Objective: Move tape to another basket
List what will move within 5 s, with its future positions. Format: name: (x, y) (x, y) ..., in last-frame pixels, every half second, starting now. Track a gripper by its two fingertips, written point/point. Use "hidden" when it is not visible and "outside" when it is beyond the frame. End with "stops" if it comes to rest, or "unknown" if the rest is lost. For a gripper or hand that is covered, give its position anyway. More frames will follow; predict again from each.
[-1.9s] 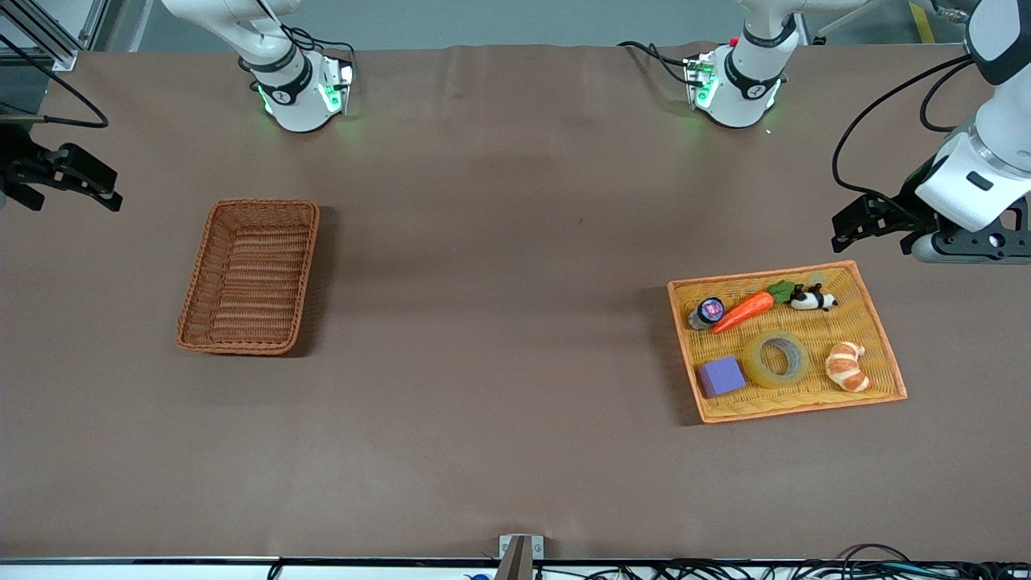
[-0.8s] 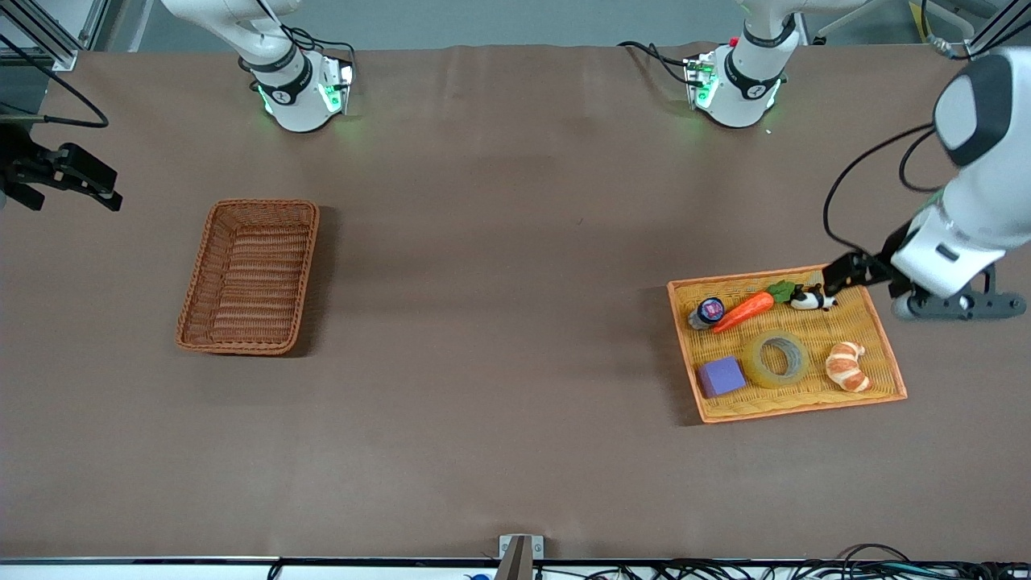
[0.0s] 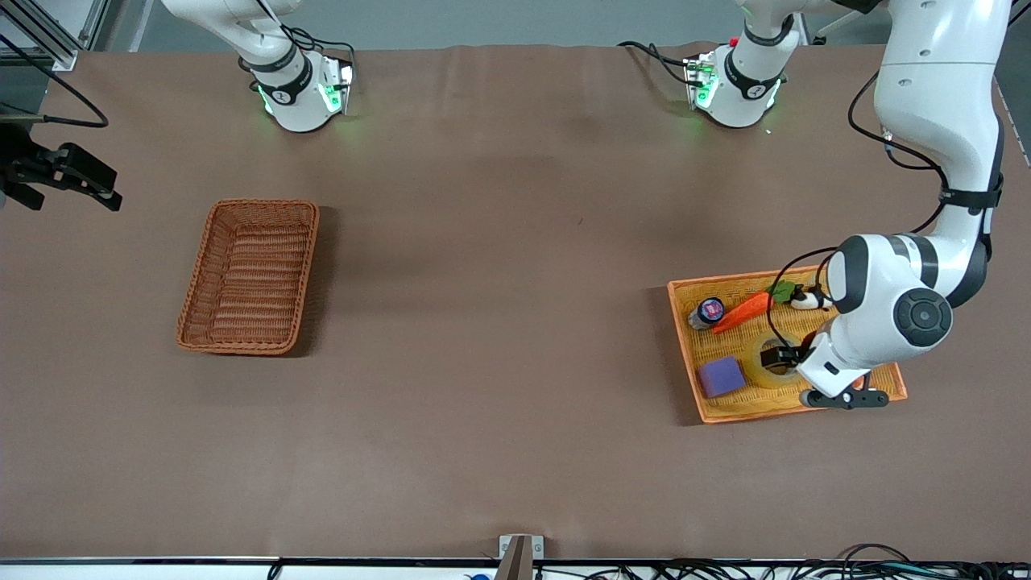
yellow tape roll: (775, 358) (775, 358) (776, 357) (787, 352) (782, 345) (670, 324) (559, 304) (481, 295) (457, 295) (451, 305) (453, 309)
robot's left gripper: (769, 364)/(815, 363) (789, 371)/(834, 370) (775, 360)/(815, 360) (796, 360)/(807, 361) (815, 344)/(827, 345) (692, 326)/(704, 328) (568, 306)/(578, 309) (491, 295)/(501, 299) (476, 300)/(485, 304) (459, 301)/(476, 308) (464, 317)/(501, 327)

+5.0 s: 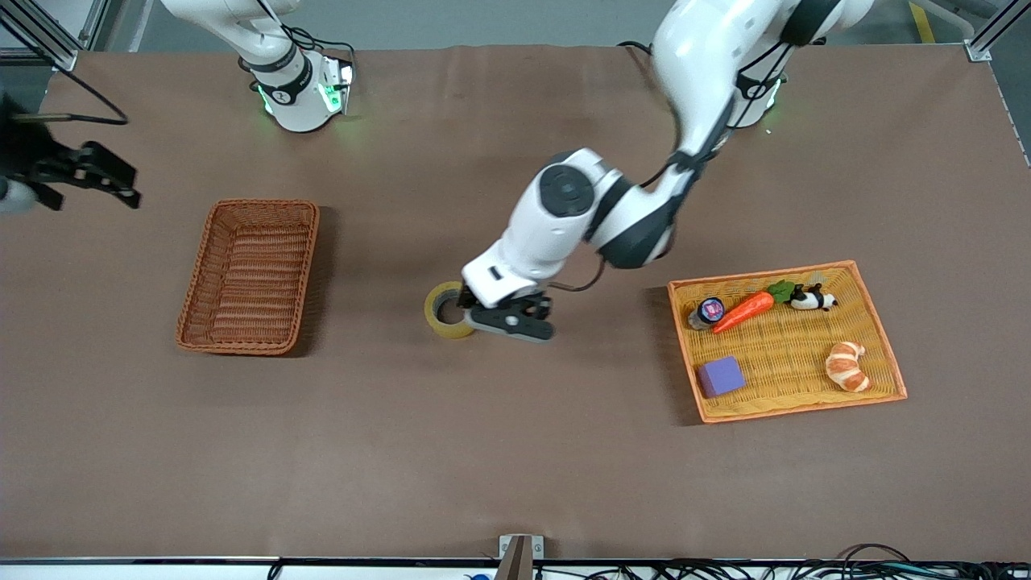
yellow tape roll: (453, 309) (453, 309) (453, 309) (453, 309) (453, 309) (453, 309) (452, 312) (414, 317) (310, 301) (253, 280) (246, 271)
robot's left gripper: (469, 316)/(509, 326) (608, 309)/(664, 316) (738, 283)/(796, 283) (820, 256)/(882, 254) (866, 247)/(932, 246) (864, 233)/(930, 235) (856, 235)/(922, 237) (860, 239)/(927, 240) (865, 235)/(935, 237) (869, 239)/(939, 240) (869, 248)/(938, 249)
robot's right gripper: (62, 204)/(133, 202) (226, 237)/(288, 230) (379, 290)/(427, 287) (415, 307)/(458, 302) (412, 313)/(454, 307) (412, 315)/(452, 309) (428, 319)/(438, 318) (390, 322)/(401, 322) (268, 306)/(281, 305) (218, 287)/(230, 286) (211, 281)/(222, 279)

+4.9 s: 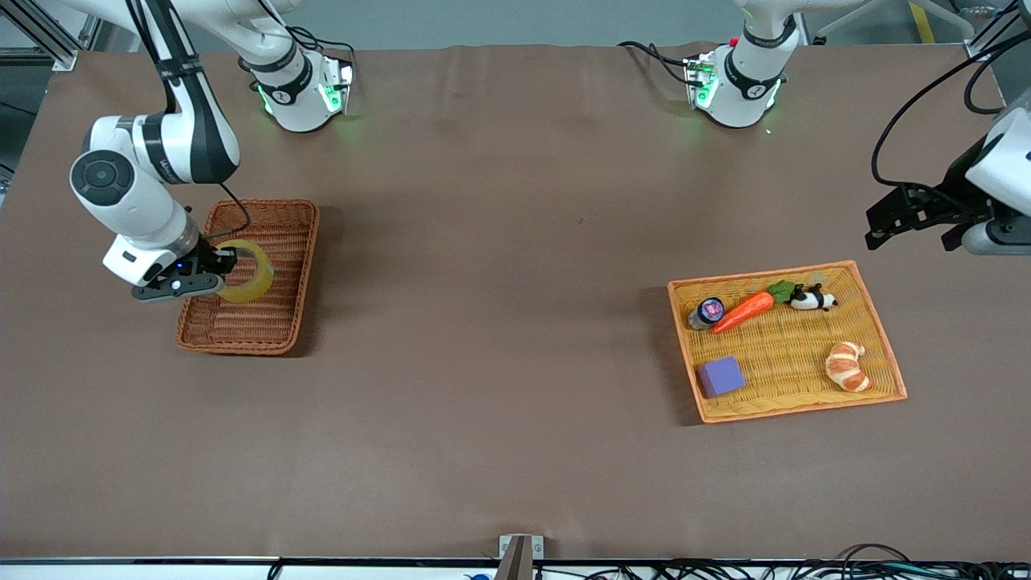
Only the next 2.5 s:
robot's right gripper: (209, 280)/(220, 279) (223, 280)/(234, 278) (222, 285)/(247, 280) (157, 292)/(210, 284) (103, 281)/(168, 277) (29, 224)/(101, 228)

